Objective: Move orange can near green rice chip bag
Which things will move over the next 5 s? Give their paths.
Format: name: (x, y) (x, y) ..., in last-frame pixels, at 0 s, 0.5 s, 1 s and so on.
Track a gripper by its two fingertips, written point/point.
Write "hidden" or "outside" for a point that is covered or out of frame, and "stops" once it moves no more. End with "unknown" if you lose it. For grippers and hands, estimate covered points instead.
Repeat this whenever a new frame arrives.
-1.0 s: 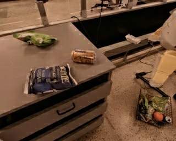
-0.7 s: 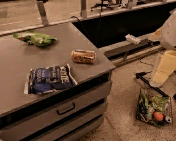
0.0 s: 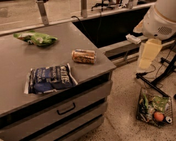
orange can: (84, 56) (84, 56) (84, 56) (84, 56) (84, 56) (83, 57) (82, 59) (82, 58) (82, 58) (79, 51) (77, 43)
robot gripper: (141, 72)/(134, 31) (121, 60)/(115, 26) (105, 56)/(99, 25) (96, 62)/(92, 33) (92, 67)/(89, 40) (90, 70)/(88, 47) (89, 70)/(89, 51) (89, 68)/(89, 53) (89, 67)/(89, 54) (86, 60)/(87, 47) (83, 52)/(84, 40)

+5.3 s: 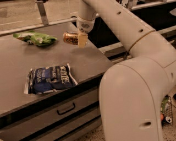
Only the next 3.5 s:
orange can: (75, 38) (67, 40) (62, 42) (61, 43) (60, 44) (60, 45) (62, 43) (63, 42)
robot gripper: (81, 47)/(82, 35) (73, 49)/(74, 36) (67, 50)/(68, 38) (66, 51)/(67, 39) (65, 52)/(66, 40) (64, 55)/(66, 38) (64, 58)/(65, 36) (63, 56)/(64, 33)

